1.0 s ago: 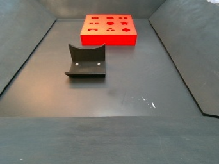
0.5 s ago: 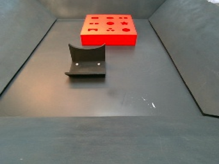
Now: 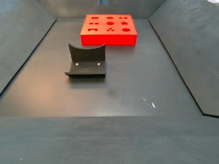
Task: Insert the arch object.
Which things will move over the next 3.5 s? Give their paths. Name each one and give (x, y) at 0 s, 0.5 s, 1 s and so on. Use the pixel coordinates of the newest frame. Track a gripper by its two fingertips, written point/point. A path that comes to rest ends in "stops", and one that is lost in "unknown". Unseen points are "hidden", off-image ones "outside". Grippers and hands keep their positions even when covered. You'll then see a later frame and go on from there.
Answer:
blue arch peg: (103, 1) (98, 5) (94, 9) (92, 12) (92, 16) (92, 20) (92, 23) (93, 27)
robot gripper: outside outside (87, 4)/(99, 4) (85, 8)/(98, 8) (85, 12)/(98, 12) (86, 16)/(98, 16) (87, 21)/(98, 21) (87, 26)/(98, 26)

